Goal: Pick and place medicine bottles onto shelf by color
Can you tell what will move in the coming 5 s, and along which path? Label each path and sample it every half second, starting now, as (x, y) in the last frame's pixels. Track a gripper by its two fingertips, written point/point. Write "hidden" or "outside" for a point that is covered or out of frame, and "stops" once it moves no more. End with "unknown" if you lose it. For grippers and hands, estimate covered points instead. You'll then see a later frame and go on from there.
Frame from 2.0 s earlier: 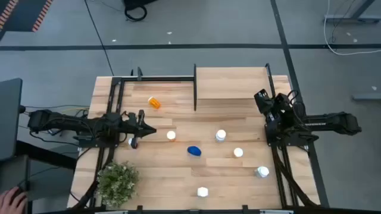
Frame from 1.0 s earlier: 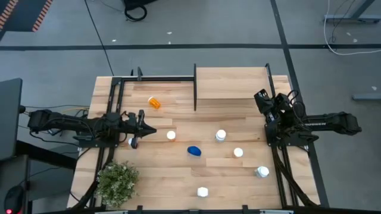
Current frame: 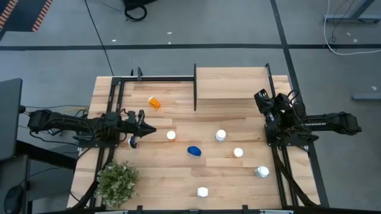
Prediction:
white medicine bottle: (220, 136) (220, 136) (220, 136) (220, 136) (220, 136) (220, 136) (220, 136) (221, 134) (221, 134) (221, 132) (222, 116)
robot's left gripper: (157, 129)/(156, 130) (155, 114)/(155, 116) (158, 97)/(160, 105) stops
robot's right gripper: (254, 95)/(254, 95) (253, 98)/(253, 98) (231, 108)/(231, 107) (214, 132)/(214, 122) (219, 137)/(222, 126) (220, 138)/(223, 127) (219, 138)/(222, 127) (219, 135)/(222, 126) (219, 136)/(222, 128) (220, 137)/(222, 128) (216, 133)/(218, 126)

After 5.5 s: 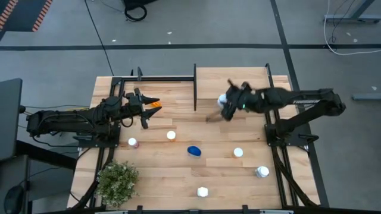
white medicine bottle: (224, 100) (252, 71) (258, 68) (257, 72) (256, 76) (256, 77) (258, 76) stops
robot's right gripper: (221, 101)/(226, 94) (248, 70)/(256, 67) (254, 66)/(262, 65) (253, 73)/(261, 72) (254, 72)/(263, 72) (253, 72)/(263, 71) (254, 72)/(265, 70) (241, 84)/(251, 80) (244, 85)/(254, 81) (245, 84)/(255, 80) (246, 82)/(257, 78)

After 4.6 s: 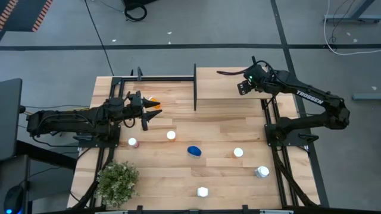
robot's right gripper: (245, 84)/(255, 80) (247, 81)/(257, 78) (244, 85)/(255, 82) (243, 86)/(253, 83) (245, 82)/(255, 79) (247, 80)/(257, 77) (245, 77)/(256, 75) (244, 78)/(255, 76) (241, 80)/(252, 78) (230, 96)/(238, 92) (228, 122)/(233, 115)

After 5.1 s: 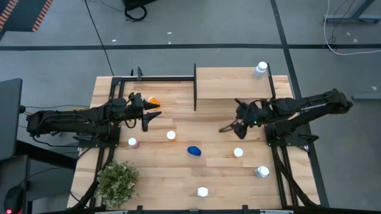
robot's left gripper: (160, 106)/(162, 112) (160, 106)/(162, 112) (160, 107)/(162, 112) (161, 111)/(162, 117) (161, 109)/(162, 117) (161, 110)/(162, 119) stops
robot's right gripper: (231, 127)/(236, 118) (239, 143)/(244, 133) (241, 152)/(247, 142) (238, 156)/(243, 145) (235, 156)/(240, 145) (235, 157)/(240, 146) (237, 161)/(242, 149) (236, 157)/(241, 146) (235, 156)/(241, 145) (235, 157)/(240, 146) (236, 158)/(241, 148)

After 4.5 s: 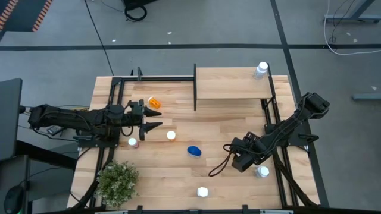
robot's right gripper: (235, 157)/(240, 146) (236, 158)/(241, 148) (236, 158)/(241, 148) (235, 157)/(240, 147) (235, 156)/(240, 148) (231, 155)/(235, 147) (227, 140)/(232, 132) (223, 114)/(229, 107) (238, 90)/(246, 86) (240, 78)/(248, 74) (241, 71)/(249, 67)

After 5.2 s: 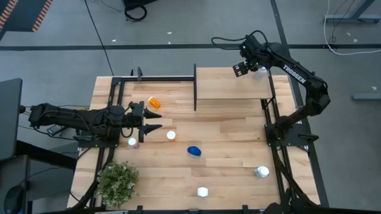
robot's left gripper: (162, 116)/(162, 125) (161, 117)/(162, 126) (161, 117)/(162, 126) (161, 118)/(162, 126) (161, 118)/(162, 126) (161, 120)/(161, 128) (163, 126)/(164, 134) stops
robot's right gripper: (242, 70)/(250, 66) (238, 73)/(245, 69) (239, 73)/(247, 69) (237, 68)/(247, 63) (218, 90)/(227, 81) (200, 135)/(205, 122) (193, 158)/(197, 145) stops

